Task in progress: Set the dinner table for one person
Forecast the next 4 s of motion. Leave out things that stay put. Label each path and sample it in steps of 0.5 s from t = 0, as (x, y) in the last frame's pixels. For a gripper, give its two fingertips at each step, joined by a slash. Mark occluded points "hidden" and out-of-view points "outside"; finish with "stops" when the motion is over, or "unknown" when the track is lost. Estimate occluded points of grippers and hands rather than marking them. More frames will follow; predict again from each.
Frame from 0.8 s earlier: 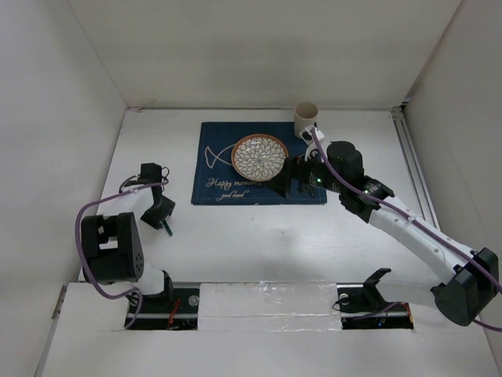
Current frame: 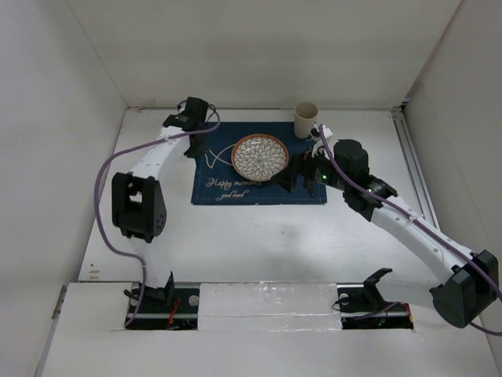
teal-handled fork: (198, 143) (210, 165) stops
robot's left gripper: (196, 156)/(197, 156) (211, 177)/(213, 177) (210, 174)/(211, 174) (211, 176)/(212, 176) (212, 177)/(213, 177) (209, 178)/(213, 178) (187, 163)/(214, 157) (132, 163)/(160, 142) (106, 204)/(129, 179)
robot's right gripper: (272, 177)/(290, 168) (271, 179)/(289, 171) (270, 181)/(288, 172) (269, 182)/(287, 172) (268, 184)/(286, 175) (268, 184)/(286, 175) (277, 180)/(298, 173) (359, 172)/(389, 174) (404, 193)/(434, 200)

